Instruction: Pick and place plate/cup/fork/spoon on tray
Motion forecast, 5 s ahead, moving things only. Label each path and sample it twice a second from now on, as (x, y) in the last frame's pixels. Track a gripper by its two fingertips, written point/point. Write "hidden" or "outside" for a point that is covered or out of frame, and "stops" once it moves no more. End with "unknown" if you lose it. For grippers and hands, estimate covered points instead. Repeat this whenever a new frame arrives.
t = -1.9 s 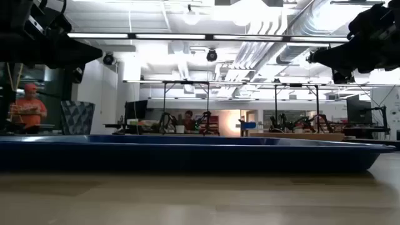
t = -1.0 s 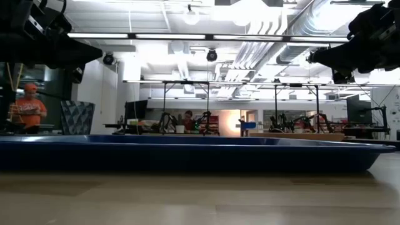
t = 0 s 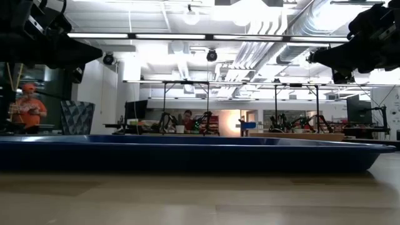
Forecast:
robot's left gripper: (102, 49)/(102, 49) (102, 49)/(102, 49) (102, 49)/(102, 49) (102, 49)/(102, 49) (102, 49)/(102, 49) (102, 49)/(102, 49) (103, 46)/(103, 46) (110, 7)/(110, 7) (136, 46)/(143, 40) (85, 73)/(99, 75) (82, 87)/(97, 90)

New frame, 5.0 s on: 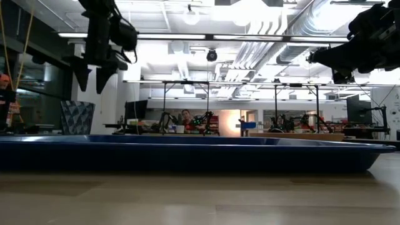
blue patterned cup: (78, 121) (78, 121) (75, 118) (134, 53) (113, 85) (105, 109) (106, 117) stops
robot's left gripper: (82, 87)/(97, 90) (79, 101)/(93, 105) (83, 101)/(84, 101) (134, 28)/(134, 28) (94, 62)/(94, 62) (98, 88)/(98, 88) (101, 94)/(101, 94) (96, 86)/(93, 85) (123, 36)/(123, 26) (157, 21)/(164, 8) (147, 1)/outside
robot's right gripper: (313, 60)/(313, 60) (313, 60)/(313, 60) (313, 60)/(313, 60) (313, 60)/(313, 60) (313, 60)/(313, 60) (313, 60)/(313, 60) (313, 60)/(313, 60) (313, 60)/(313, 60) (313, 60)/(313, 60) (313, 60)/(313, 60) (317, 11)/(317, 11)

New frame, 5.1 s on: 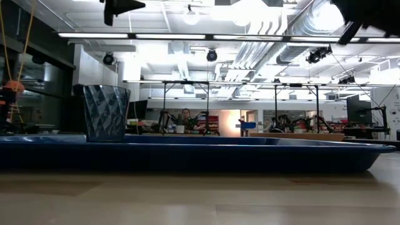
salmon pink plate: (296, 137) (296, 137) (296, 137) (296, 137) (296, 137) (296, 136) (281, 117) (253, 104) (222, 120) (191, 136) (191, 136)
robot's right gripper: outside outside (277, 16)/(278, 16) (276, 79)/(277, 79) (281, 122)/(290, 124) (295, 144)/(300, 141) (303, 121)/(303, 121) (264, 71)/(264, 71) (255, 117)/(255, 117) (258, 123)/(245, 120) (288, 84)/(279, 86)

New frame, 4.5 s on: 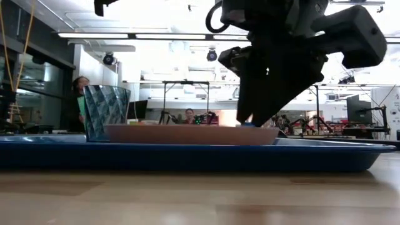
salmon pink plate: (191, 136) (191, 136) (191, 136) (191, 136) (184, 136) stops
robot's right gripper: (258, 123)/(245, 120) (288, 84)/(279, 86) (293, 126)/(293, 126) (280, 135)/(280, 135) (272, 134)/(272, 134) (303, 90)/(303, 90) (302, 92)/(302, 92) (301, 92)/(301, 92) (297, 90)/(297, 90) stops

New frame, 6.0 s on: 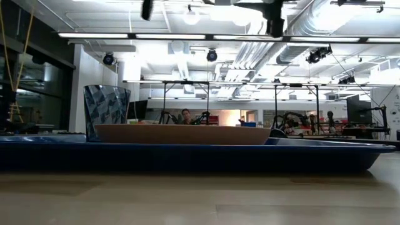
dark blue tray: (190, 154) (190, 154) (190, 154) (190, 154) (190, 154) (190, 154) (190, 154) (190, 154) (190, 154) (199, 155) (201, 156)
fork: hidden hidden (219, 4) (228, 5) (253, 27) (278, 83) (288, 118) (288, 139) hidden hidden hidden
robot's right gripper: outside/(234, 4) outside/(219, 18) (214, 2)/(215, 15) (218, 1)/(218, 1) (262, 37)/(262, 37) (298, 97)/(298, 97) (290, 134)/(290, 134) (290, 146)/(290, 146) (290, 146)/(299, 153) (311, 136)/(328, 149) (301, 101)/(314, 114)

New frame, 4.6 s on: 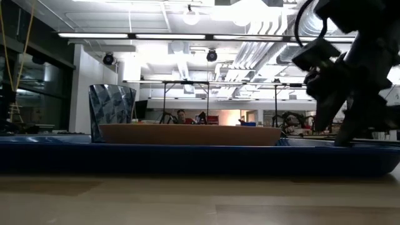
robot's right gripper: (318, 132)/(335, 145) (291, 94)/(302, 107) (282, 97)/(283, 98) (294, 136)/(294, 136) (306, 148)/(306, 148) (314, 150)/(314, 150) (310, 137)/(310, 137) (307, 151)/(307, 151) (319, 157)/(319, 157) (320, 122)/(320, 122) (323, 82)/(323, 82)

